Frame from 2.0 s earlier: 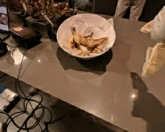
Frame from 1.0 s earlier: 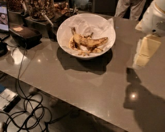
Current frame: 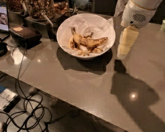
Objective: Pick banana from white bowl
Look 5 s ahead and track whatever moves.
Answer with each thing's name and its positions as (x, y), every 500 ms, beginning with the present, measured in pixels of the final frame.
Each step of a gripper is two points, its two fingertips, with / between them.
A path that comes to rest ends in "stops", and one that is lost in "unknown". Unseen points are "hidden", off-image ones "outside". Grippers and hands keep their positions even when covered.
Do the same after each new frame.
robot gripper: (121, 57)/(121, 49) (112, 53)/(113, 45) (102, 48)/(103, 40) (98, 48)/(99, 41) (95, 49)/(96, 41) (94, 45)/(95, 38) (95, 43)/(95, 36) (92, 45)/(93, 37) (91, 46)/(92, 38) stops

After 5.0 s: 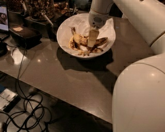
spotted ripe banana: (89, 42) (89, 42) (89, 42) (89, 42) (90, 41) (90, 40) (91, 39) (87, 40) (83, 41) (77, 43) (68, 45)
robot gripper: (90, 47)/(92, 38) (90, 48)/(91, 39) (90, 48)/(91, 39) (90, 48)/(91, 40) (90, 47)/(91, 40) (91, 46)/(92, 39) (91, 46)/(92, 39) (87, 47)/(88, 40) (84, 48)/(85, 40) (79, 49)/(80, 42) (71, 52)/(72, 44)

